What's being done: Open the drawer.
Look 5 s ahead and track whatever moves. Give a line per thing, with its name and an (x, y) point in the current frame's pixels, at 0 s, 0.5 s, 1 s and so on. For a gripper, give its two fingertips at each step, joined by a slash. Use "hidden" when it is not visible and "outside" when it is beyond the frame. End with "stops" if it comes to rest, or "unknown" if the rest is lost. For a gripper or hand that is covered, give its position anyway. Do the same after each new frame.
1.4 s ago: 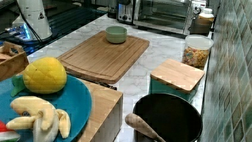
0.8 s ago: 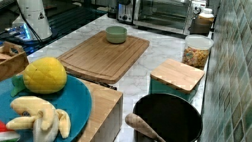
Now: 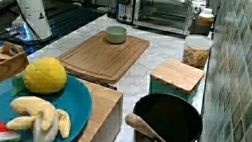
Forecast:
wooden drawer with black handle: (61, 102) (61, 102) (61, 102) (61, 102) (61, 102) (61, 102) (61, 102) (61, 102) (61, 102) (69, 93) (76, 84)
black robot gripper: outside outside (87, 37)/(111, 31) (85, 45)/(107, 38) (81, 60)/(101, 51) (77, 72)/(96, 62) (77, 76)/(98, 66) (72, 80)/(94, 72) (64, 83)/(85, 79) (73, 76)/(94, 72) (81, 69)/(103, 65)

